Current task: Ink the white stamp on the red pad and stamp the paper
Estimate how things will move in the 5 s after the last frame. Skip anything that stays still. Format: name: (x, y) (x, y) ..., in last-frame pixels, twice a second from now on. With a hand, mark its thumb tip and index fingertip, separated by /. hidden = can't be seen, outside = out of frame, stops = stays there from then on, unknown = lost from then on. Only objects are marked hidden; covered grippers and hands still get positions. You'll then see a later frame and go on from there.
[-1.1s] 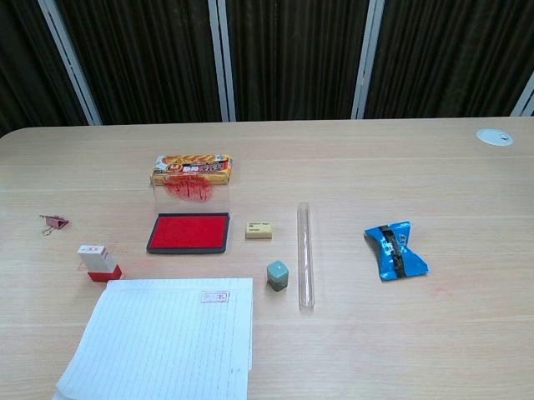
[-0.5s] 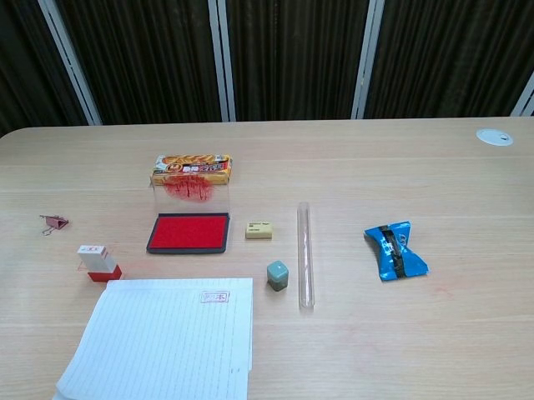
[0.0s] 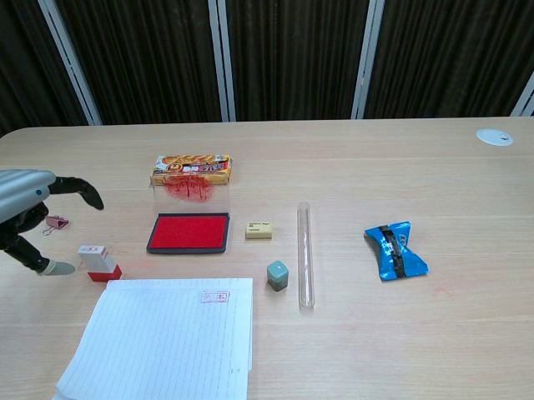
white stamp with red base: (99, 263) (99, 263) (99, 263) (101, 262) (106, 253) (136, 211) (170, 202) (178, 210) (181, 219) (182, 222) (184, 218)
five-fingered robot hand: (73, 269)/(102, 208) (90, 269)/(95, 239) (92, 266)/(92, 244) (95, 262)/(92, 244) (99, 251)/(95, 236) (130, 206)/(126, 192) (167, 196)/(163, 183) (177, 205)/(171, 191) (181, 217)/(175, 202) (183, 220)/(176, 205) (184, 213)/(178, 198)

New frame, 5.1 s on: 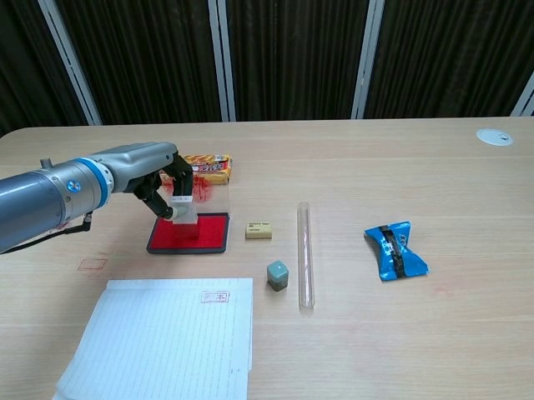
white stamp with red base: (184, 217) (159, 216) (147, 260) (155, 276) (161, 284) (161, 287) (160, 288) (160, 288) (155, 265) (131, 231) (107, 240)
five-fingered robot hand: (184, 212)/(179, 197) (158, 212)/(154, 194) (143, 260)/(142, 239) (152, 278)/(151, 256) (158, 287)/(156, 265) (160, 290)/(157, 269) (160, 293)/(158, 270) (160, 293)/(157, 270) (152, 270)/(152, 246) (128, 234)/(128, 210) (107, 240)/(102, 220)

